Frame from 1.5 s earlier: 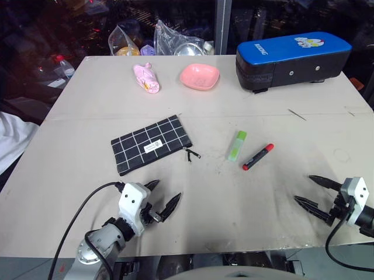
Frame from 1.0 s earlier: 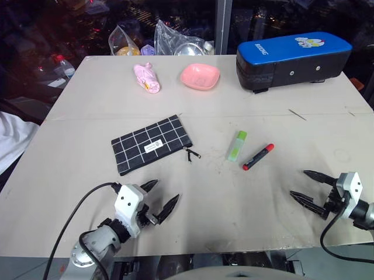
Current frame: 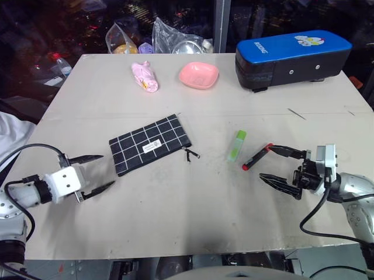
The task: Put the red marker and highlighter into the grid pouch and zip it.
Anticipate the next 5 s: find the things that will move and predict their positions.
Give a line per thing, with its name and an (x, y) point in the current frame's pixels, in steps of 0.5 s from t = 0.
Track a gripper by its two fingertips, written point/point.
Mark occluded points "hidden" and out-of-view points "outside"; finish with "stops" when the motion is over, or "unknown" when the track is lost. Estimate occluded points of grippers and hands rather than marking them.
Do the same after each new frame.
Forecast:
black grid pouch: (150, 144) (161, 134) (173, 124) (183, 117) (200, 111) (213, 120) (214, 122) (213, 121) (208, 119) stops
left gripper: (104, 156)/(115, 181) (132, 148)/(139, 164) (159, 140)/(162, 148) (177, 132)/(178, 135) (183, 121)/(185, 124) (189, 128)/(192, 132) (193, 135)/(195, 139) (191, 135)/(193, 138) (189, 132)/(192, 137) (197, 133)/(204, 145) (193, 139)/(203, 152)
right gripper: (259, 174)/(268, 147) (260, 172)/(270, 145) (261, 170)/(272, 143) (262, 168)/(274, 142) (258, 154)/(274, 133) (244, 119)/(265, 109) (235, 119)/(252, 110) (239, 115)/(247, 110) (239, 112)/(242, 110) (236, 111)/(238, 109) (233, 108)/(236, 105)

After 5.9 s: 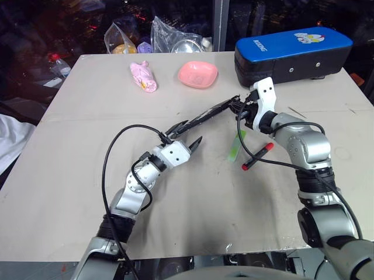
black grid pouch: (205, 117) (205, 115) (208, 116) (212, 119) (215, 122) (215, 122) (219, 120) (213, 121) (210, 121) (214, 121) (215, 122)
left gripper: (188, 120)/(202, 136) (194, 122)/(199, 128) (196, 124)/(199, 126) (199, 126)/(202, 128) (205, 128)/(208, 130) (205, 128)/(208, 131) (204, 126)/(206, 128) (203, 125)/(206, 128) (203, 127)/(205, 130) (199, 126)/(201, 129) (196, 125)/(198, 129)
right gripper: (228, 104)/(231, 102) (228, 104)/(230, 102) (224, 112)/(226, 110) (217, 122)/(218, 119) (207, 137)/(208, 134) (207, 149)/(211, 136) (223, 120)/(226, 114) (223, 122)/(225, 119) (219, 129)/(220, 123) (251, 154)/(252, 134) (265, 159)/(265, 145)

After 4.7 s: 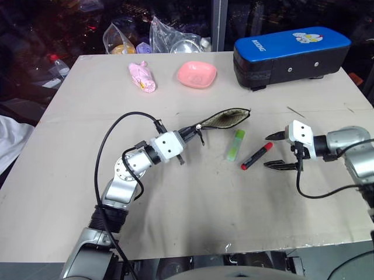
black grid pouch: (215, 121) (214, 123) (219, 123) (219, 121) (220, 117) (215, 115) (209, 113) (207, 113) (213, 111) (219, 109) (223, 109)
red and black marker: (258, 156) (257, 152) (252, 123) (224, 120) (209, 123) (208, 121) (201, 119) (199, 120) hidden hidden hidden
left gripper: (197, 125)/(199, 128) (196, 125)/(198, 129) (199, 124)/(201, 128) (204, 124)/(205, 128) (205, 123)/(206, 126) (199, 120)/(201, 123) (192, 118)/(194, 122) (191, 119)/(192, 123) (199, 118)/(201, 122) (208, 117)/(210, 121) (211, 116)/(213, 119)
right gripper: (264, 164)/(265, 138) (265, 156)/(265, 149) (261, 131)/(262, 122) (222, 123)/(222, 118) (214, 130)/(214, 120) (236, 144)/(236, 112) (235, 151)/(238, 131) (248, 153)/(250, 143) (230, 137)/(230, 130) (212, 122)/(211, 117) (207, 130)/(212, 116)

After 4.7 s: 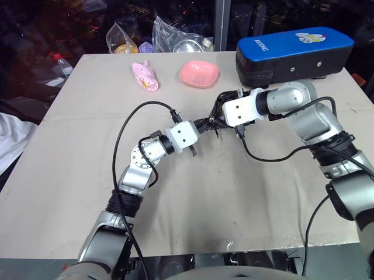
black grid pouch: (220, 110) (225, 108) (228, 110) (227, 110) (227, 111) (227, 111) (229, 114) (230, 113) (232, 111) (230, 114) (219, 134)
left gripper: (210, 118)/(212, 121) (211, 114)/(213, 118) (211, 113)/(214, 116) (210, 114)/(212, 117) (209, 115)/(212, 118) (209, 115)/(212, 118) (211, 116)/(213, 119) (212, 115)/(214, 118) (212, 114)/(214, 117) (210, 116)/(212, 119) (181, 146)/(196, 167)
right gripper: (209, 122)/(208, 115) (206, 135)/(215, 117) (204, 138)/(220, 121) (204, 129)/(213, 120) (206, 121)/(208, 118) (206, 121)/(208, 118) (210, 123)/(212, 121) (229, 115)/(232, 112) (252, 104)/(255, 102) (265, 106)/(277, 100) (281, 156)/(302, 141)

